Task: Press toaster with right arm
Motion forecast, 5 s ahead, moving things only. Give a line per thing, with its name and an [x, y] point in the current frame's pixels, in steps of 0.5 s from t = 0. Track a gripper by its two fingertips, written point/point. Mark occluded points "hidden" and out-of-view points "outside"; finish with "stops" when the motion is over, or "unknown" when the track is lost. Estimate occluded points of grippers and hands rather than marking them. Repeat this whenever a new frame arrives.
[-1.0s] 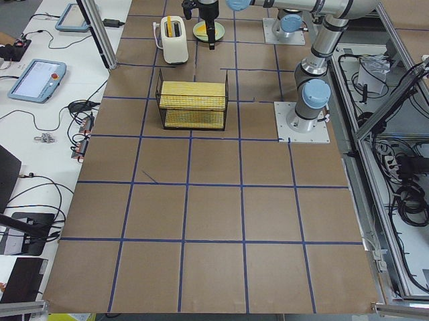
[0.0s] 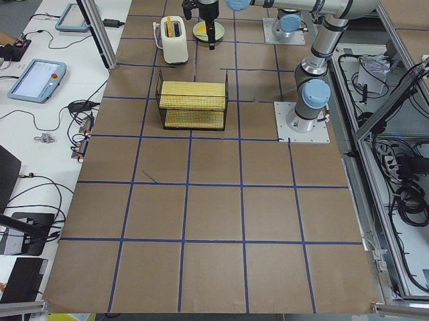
left gripper: outside outside outside [173, 11]/[173, 9] [173, 16]/[173, 14] [173, 19]/[173, 18] stops

